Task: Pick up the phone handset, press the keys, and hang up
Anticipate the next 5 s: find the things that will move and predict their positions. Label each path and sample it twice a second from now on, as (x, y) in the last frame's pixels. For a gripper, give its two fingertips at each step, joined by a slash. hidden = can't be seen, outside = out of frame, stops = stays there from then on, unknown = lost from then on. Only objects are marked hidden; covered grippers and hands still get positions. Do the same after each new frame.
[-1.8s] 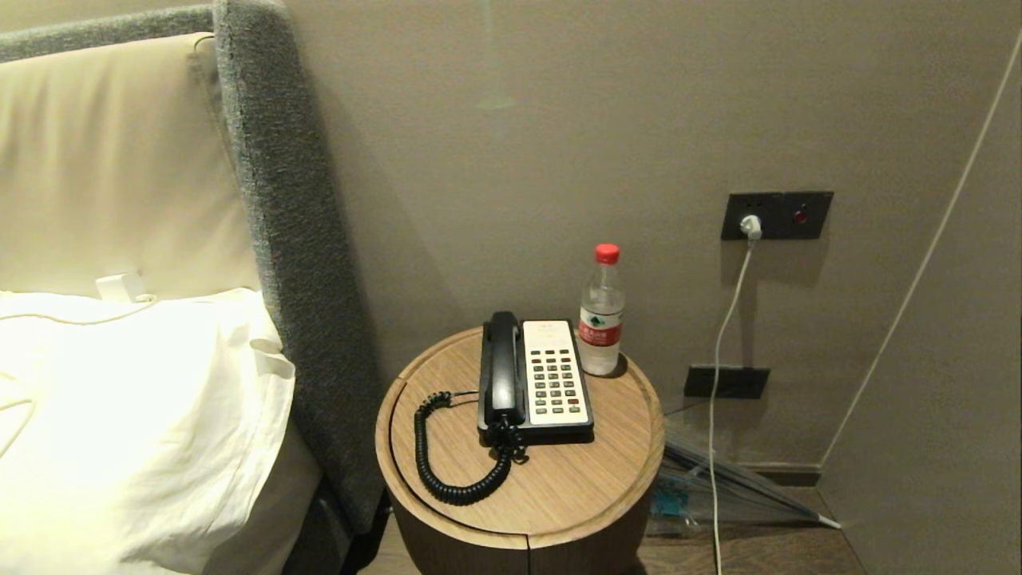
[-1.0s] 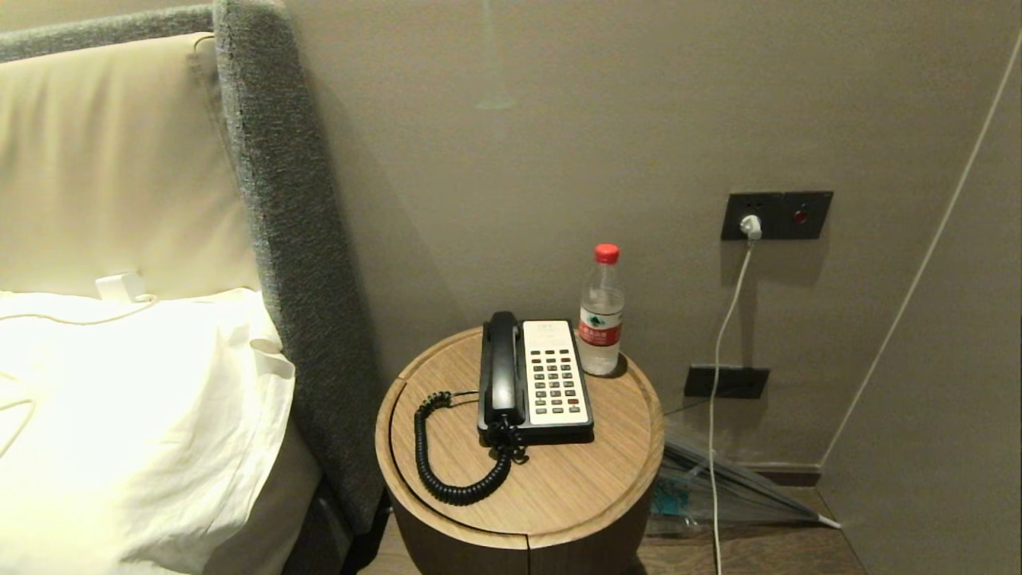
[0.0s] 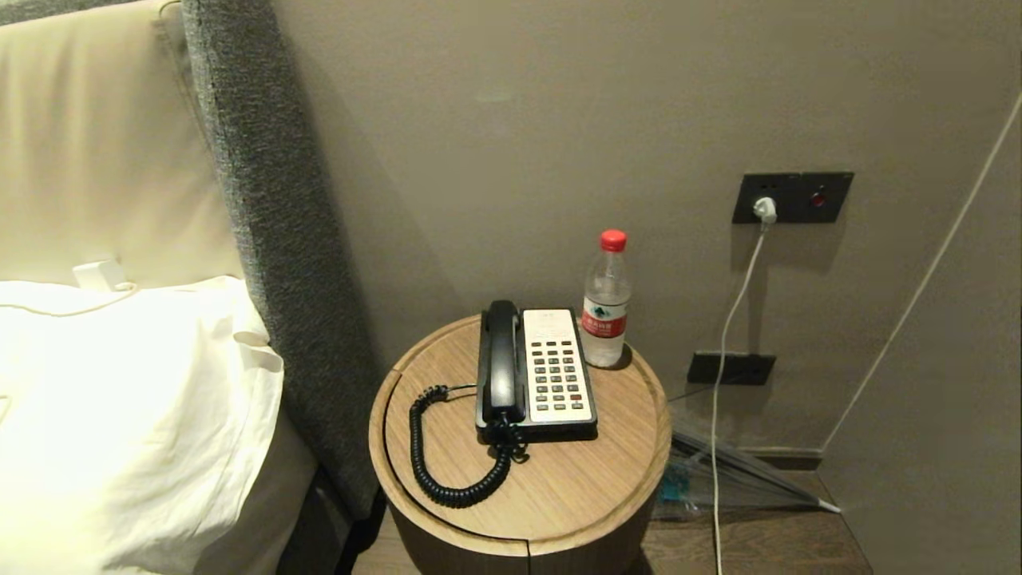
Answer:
black phone handset: (501, 361) (500, 352) (499, 345) stops
phone base with white keypad: (537, 374) (538, 363) (541, 356) stops
water bottle with red cap: (607, 302) (617, 284) (632, 268) (647, 252) stops
robot's left gripper: outside outside outside outside outside outside outside (325, 213)/(328, 212) (415, 261)/(445, 261) (434, 286)/(508, 296) (448, 307)/(538, 330)

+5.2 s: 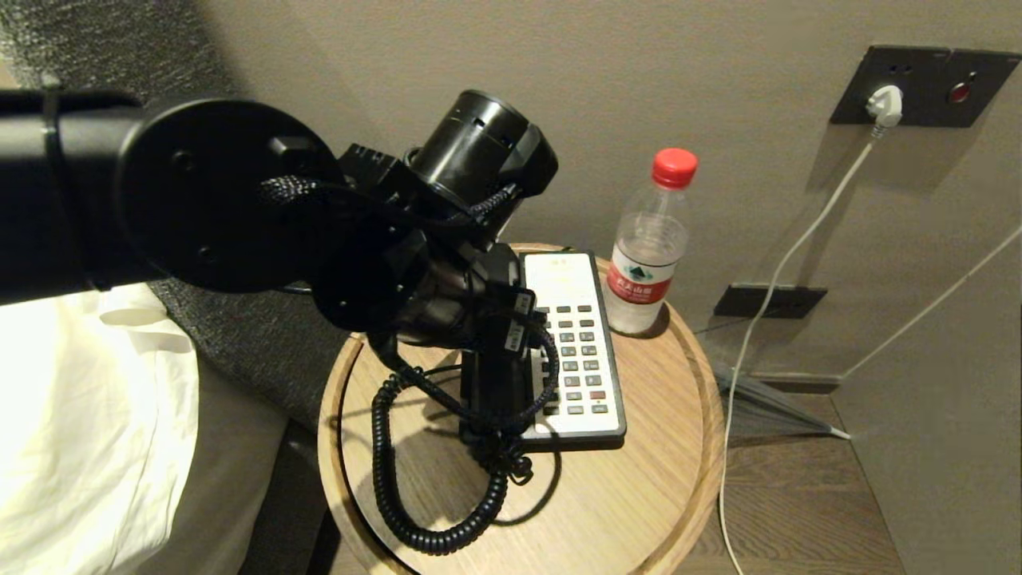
robot's left gripper: (444, 310)/(536, 330) (447, 314)/(546, 315) (448, 329)/(547, 333) (467, 331)/(521, 333) (476, 330)/(515, 332) (471, 326)/(510, 327) (465, 322)/(504, 323) (473, 328)/(512, 329) (478, 329)/(516, 331) (483, 331)/(522, 333) (486, 333)/(525, 335)

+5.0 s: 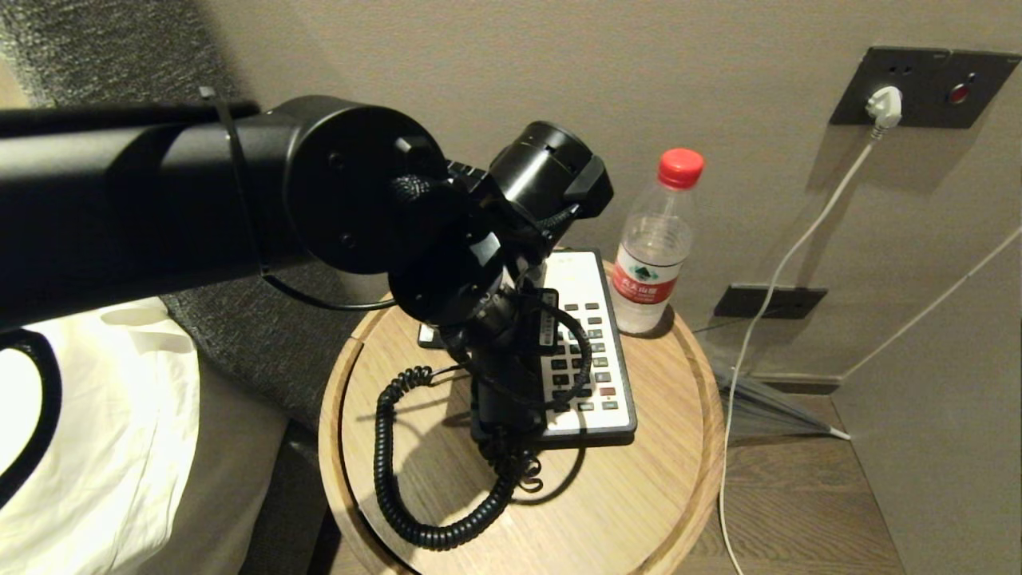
robot's left gripper: (486, 333)/(525, 335) (470, 327)/(508, 328) (463, 323)/(501, 325) (447, 324)/(517, 326) (442, 318)/(531, 321) (444, 314)/(541, 316) (444, 316)/(541, 322) (448, 319)/(547, 326) (476, 321)/(520, 325) stops

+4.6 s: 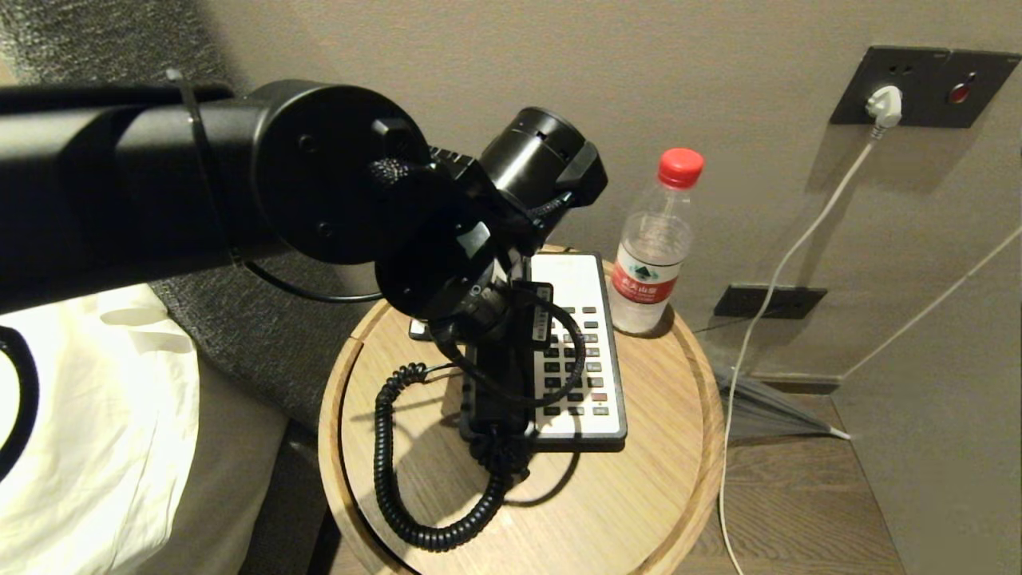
black phone handset: (501, 339) (501, 339) (501, 339) (494, 332) (472, 322) (415, 313) (244, 382) (45, 496) (35, 476) (56, 467) (75, 460)
robot's left gripper: (479, 322)/(517, 325) (480, 319)/(518, 322) (480, 320)/(518, 323) (472, 312)/(511, 314) (458, 297)/(500, 298) (395, 285)/(442, 282) (228, 321)/(266, 281) outside outside (22, 563)/outside (29, 541)/outside

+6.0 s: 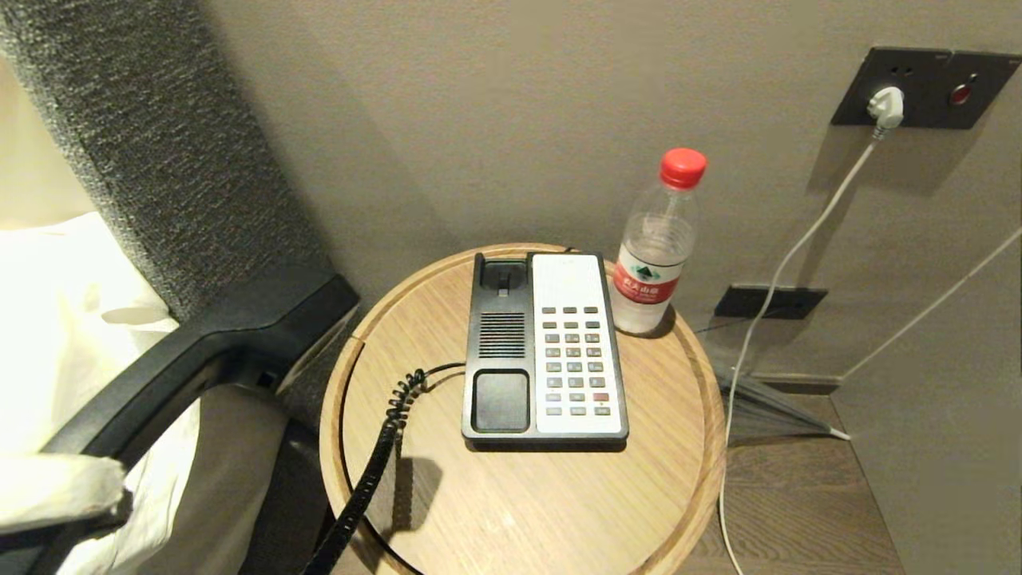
black phone handset: (112, 447) (138, 436) (141, 436) (136, 435) (133, 434) (132, 434) (131, 434) (127, 435) (121, 445) (115, 452) (116, 457)
robot's left gripper: (119, 488)/(108, 465) (158, 471)/(161, 443) (163, 466)/(169, 438) (158, 466)/(162, 437) (158, 464)/(162, 435) (158, 463)/(162, 434) (151, 467)/(153, 438) (148, 468)/(149, 439) (135, 478)/(133, 452) (127, 488)/(122, 463) (129, 493)/(127, 469)
robot's right gripper: outside (829, 388)/(829, 388) (656, 318)/(658, 318) (592, 323)/(594, 323) (587, 337)/(589, 338) (577, 330)/(579, 331) (573, 331)/(575, 331) (578, 340)/(580, 340) (582, 332)/(583, 332) (588, 321)/(590, 322) (599, 338)/(600, 339)

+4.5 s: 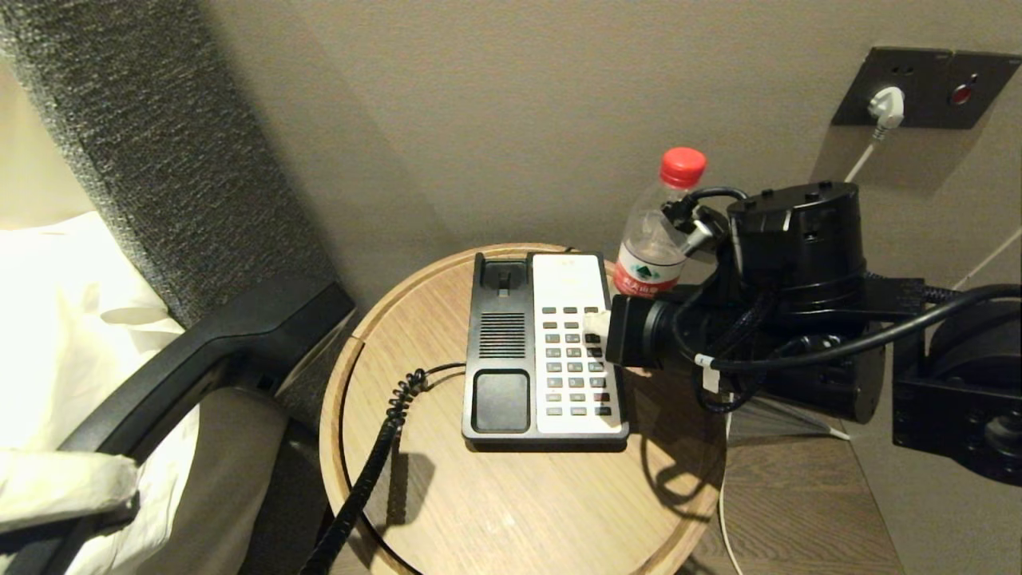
black phone handset: (115, 452) (115, 457) (119, 463) (119, 477) (115, 483) (112, 486) (106, 494) (101, 498) stops
robot's left gripper: (127, 487)/(122, 462) (129, 493)/(127, 469) (133, 495)/(132, 472) (134, 509)/(135, 488) (126, 519)/(126, 500) (128, 520)/(127, 501) (119, 530)/(116, 512) (112, 533)/(107, 517) (115, 537)/(111, 521) stops
robot's right gripper: (587, 321)/(589, 321) (598, 338)/(600, 338) (599, 355)/(601, 355) (596, 355)/(597, 355) (596, 345)/(597, 345) (591, 353)/(593, 353) (594, 364)/(596, 364) (597, 345)/(599, 345) (596, 358)/(597, 358) (594, 367)/(596, 367) (593, 368)/(594, 368)

